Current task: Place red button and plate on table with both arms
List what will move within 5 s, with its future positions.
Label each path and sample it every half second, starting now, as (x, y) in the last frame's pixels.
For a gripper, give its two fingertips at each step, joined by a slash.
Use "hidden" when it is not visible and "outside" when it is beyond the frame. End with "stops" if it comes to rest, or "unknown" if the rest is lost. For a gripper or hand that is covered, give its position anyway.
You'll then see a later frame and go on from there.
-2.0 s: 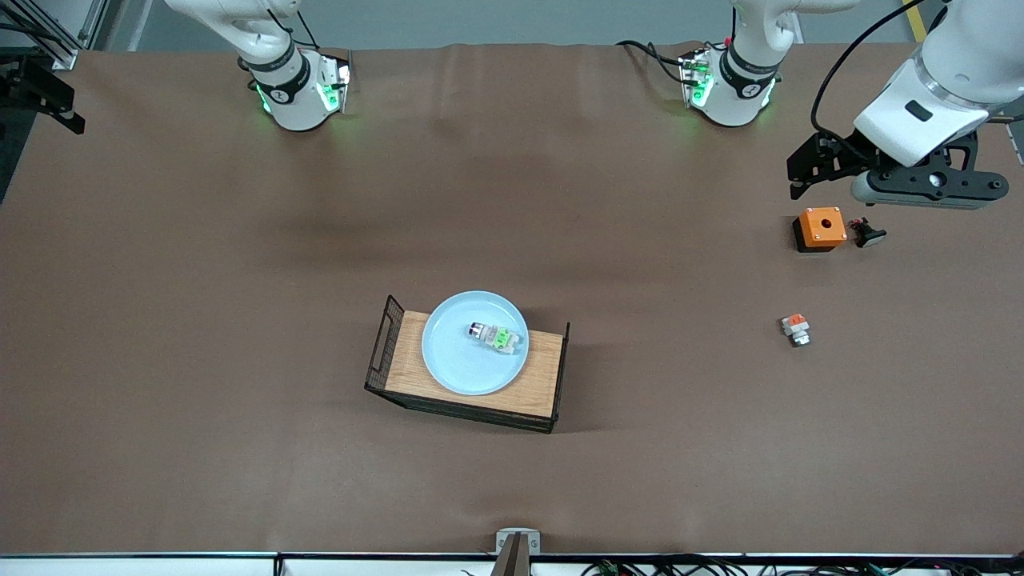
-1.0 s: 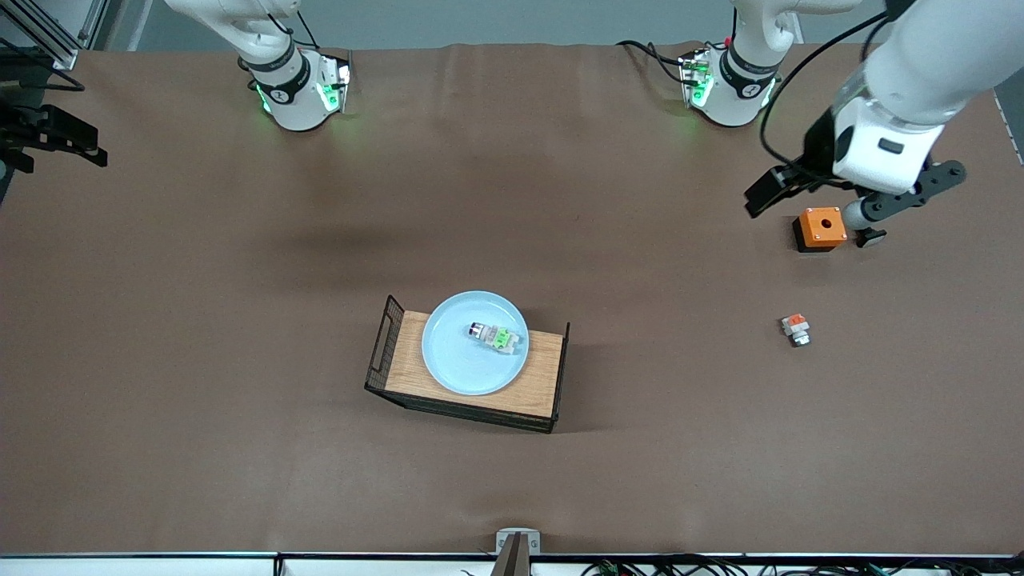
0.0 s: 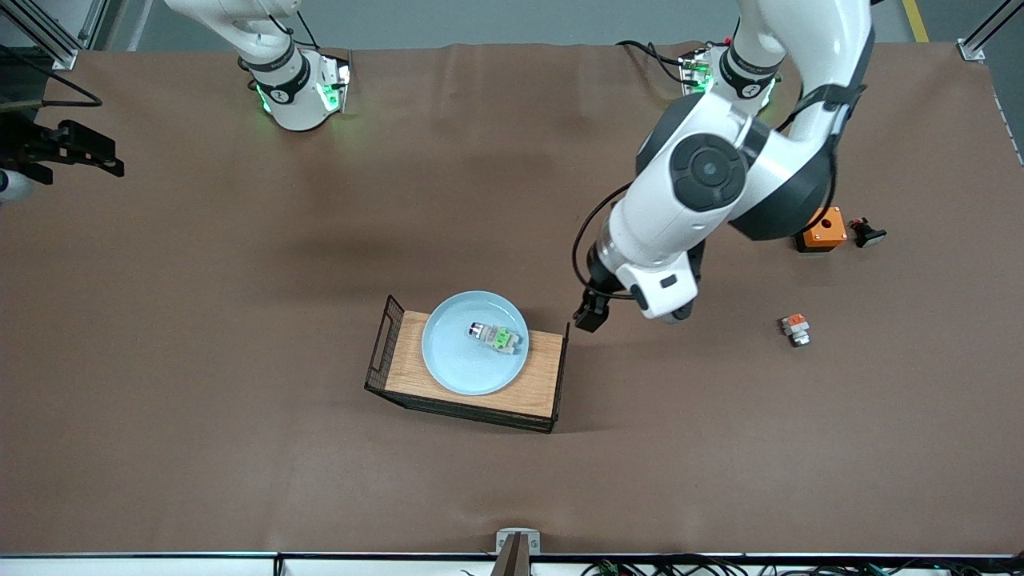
push button with green label: (494, 338) (494, 338) (494, 338) (494, 338) (494, 338) (494, 338) (494, 338) (493, 339) (491, 341) (503, 327) (588, 273)
robot's left gripper: (579, 317)/(593, 266) (534, 330)/(550, 282) (501, 338)/(519, 293) (493, 350)/(512, 307) (487, 357)/(507, 315) (484, 358)/(504, 318) (485, 361)/(504, 322) (487, 358)/(500, 330) (488, 354)/(497, 335) (499, 342)/(509, 322) (581, 285)/(600, 267)
robot's right gripper: (57, 179)/(123, 171) (108, 198)/(163, 192) (150, 212)/(199, 213) (164, 210)/(213, 215) (197, 208)/(246, 221) (200, 212)/(248, 228) (200, 224)/(247, 241) (204, 224)/(248, 247) (223, 223)/(260, 256) (281, 232)/(306, 275) (314, 233)/(322, 284)

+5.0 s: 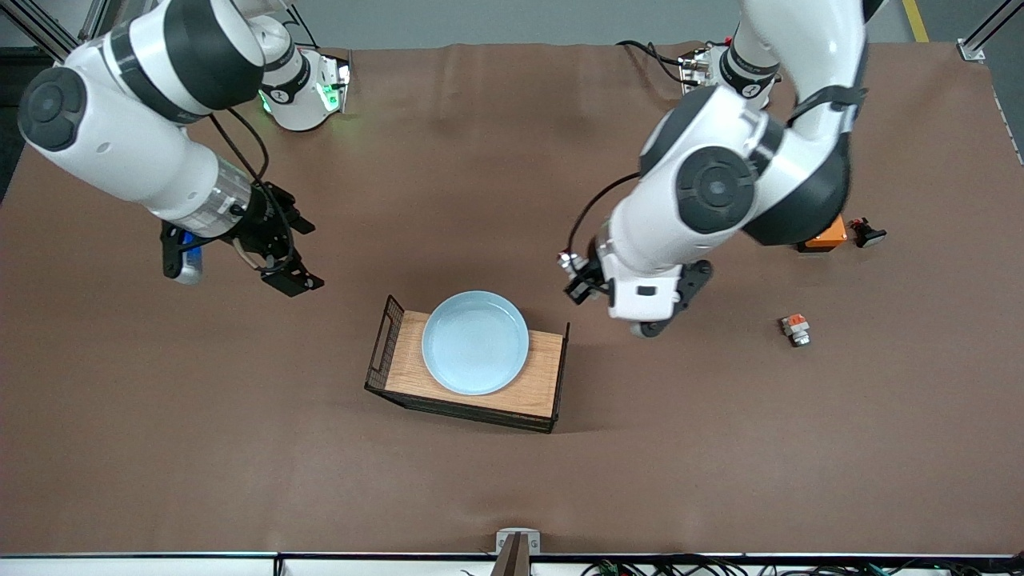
light blue plate: (475, 342) (475, 342) (475, 342) (475, 342) (475, 342) (475, 342) (478, 342) (481, 341) (482, 341) (478, 340) (465, 312)
push button with green label: (584, 272) (701, 302) (724, 305) (742, 307) (742, 317) (738, 324) stops
robot's left gripper: (577, 286)/(595, 268) (688, 309)/(711, 298) (729, 325)/(750, 320) (733, 310)/(753, 308) (732, 322)/(751, 321) (728, 328)/(746, 328) (725, 326)/(742, 326) (720, 326)/(748, 328) (727, 332)/(768, 335) (756, 324)/(802, 326) (808, 271)/(865, 277)
robot's right gripper: (312, 233)/(320, 284) (354, 244)/(365, 293) (400, 248)/(417, 293) (419, 264)/(436, 307) (452, 274)/(470, 313) (456, 283)/(472, 314) (458, 293)/(467, 309) (462, 299)/(464, 303) (462, 302)/(462, 303) (457, 297)/(458, 299) (446, 273)/(446, 274)

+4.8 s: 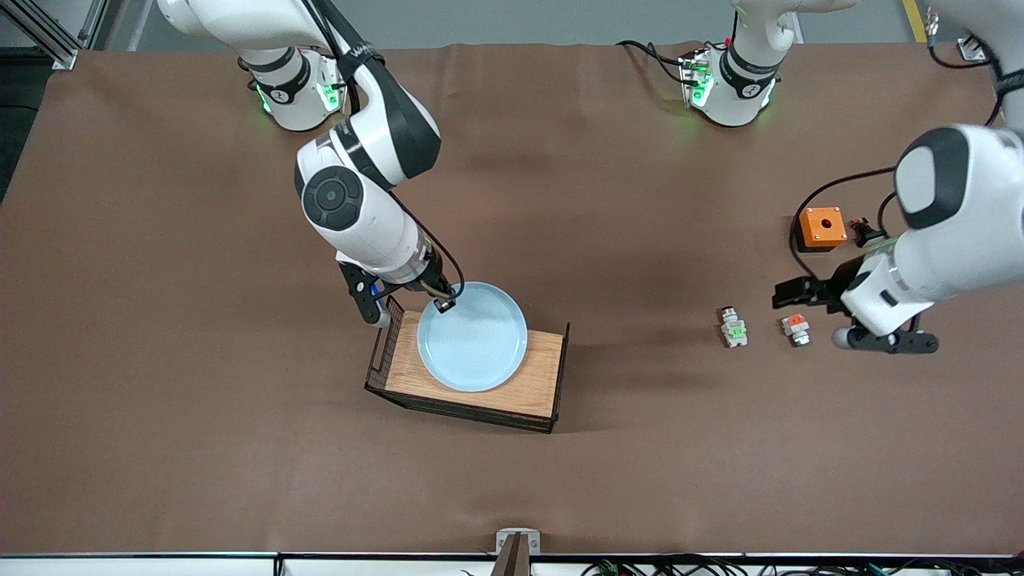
light blue plate: (472, 336) (457, 287) (367, 239) (275, 228) (226, 241) (222, 256) (228, 271) (235, 285) (238, 290) (241, 294) (245, 296)
robot's left gripper: (778, 302)/(828, 307) (832, 245)/(895, 250) (850, 206)/(917, 210) (849, 184)/(916, 188) (851, 189)/(919, 193) (853, 187)/(921, 191) (854, 184)/(923, 188) (862, 186)/(932, 188) (855, 185)/(925, 189) stops
robot's right gripper: (449, 292)/(450, 293) (429, 239)/(429, 241) (335, 192)/(336, 193) (229, 203)/(230, 203) (171, 231)/(172, 231) (175, 258)/(176, 258) (201, 273)/(202, 273) (198, 290)/(199, 289) (195, 297)/(196, 297) (202, 299)/(203, 299) (202, 301)/(208, 300)

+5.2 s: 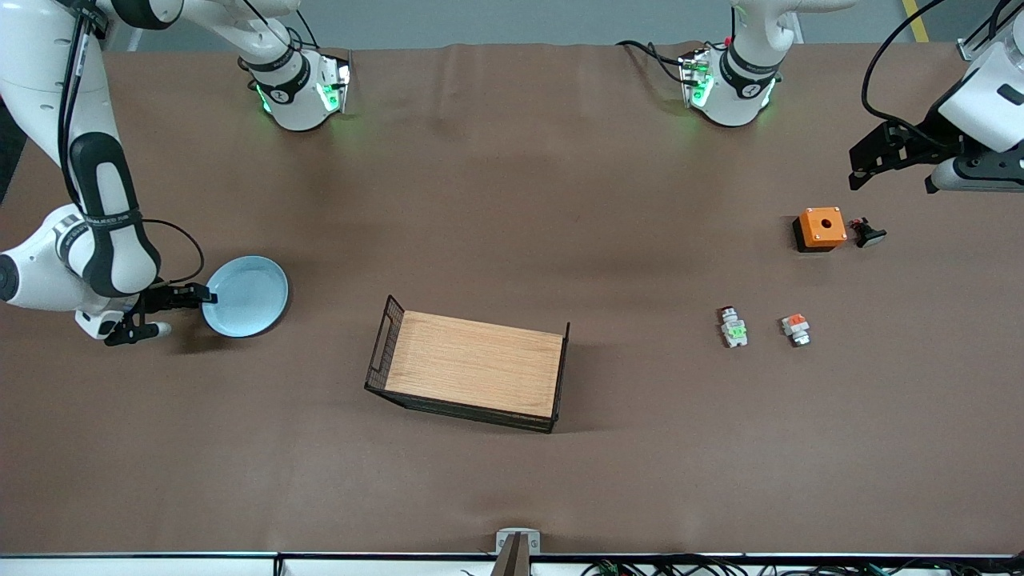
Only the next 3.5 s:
robot's right gripper: (197, 303)/(213, 298) (164, 295)/(198, 289) (138, 271)/(180, 271) (108, 237)/(164, 232) (45, 185)/(106, 182) (42, 159)/(109, 159) (39, 147)/(107, 146) (26, 146)/(96, 144)

